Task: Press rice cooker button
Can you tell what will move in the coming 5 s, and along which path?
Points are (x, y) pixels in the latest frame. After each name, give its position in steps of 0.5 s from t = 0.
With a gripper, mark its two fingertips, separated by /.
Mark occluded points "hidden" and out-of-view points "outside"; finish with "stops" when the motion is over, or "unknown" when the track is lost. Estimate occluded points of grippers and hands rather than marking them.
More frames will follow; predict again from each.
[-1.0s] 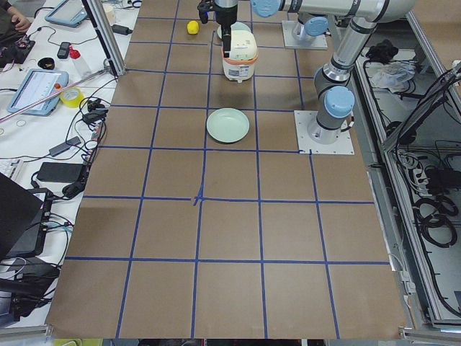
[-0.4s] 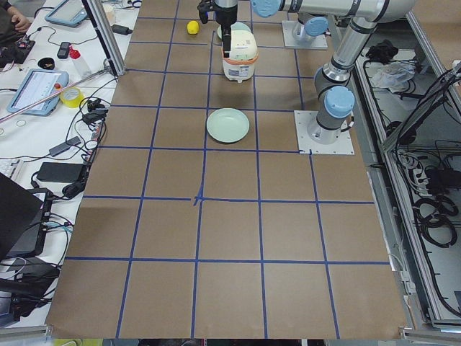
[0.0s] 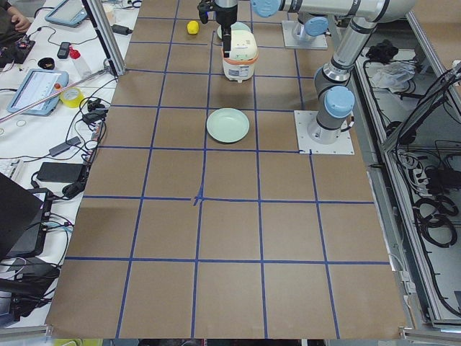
right gripper: (226, 24)/(226, 22) (226, 24)/(226, 22) (226, 24)/(226, 22) (226, 24)/(226, 22) (226, 24)/(226, 22) (228, 26)/(228, 24) (230, 29)/(230, 27) (233, 32)/(233, 30) (232, 32)/(232, 31) (231, 32)/(231, 31) (236, 33)/(236, 32)

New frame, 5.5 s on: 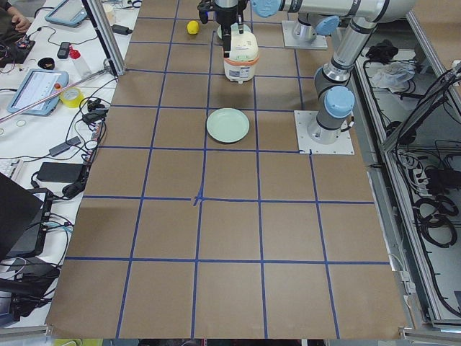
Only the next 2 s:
right gripper: (241, 34)/(241, 32) (240, 32)/(240, 31) (238, 28)/(238, 27) (234, 26)/(234, 24) (228, 24)/(228, 22)

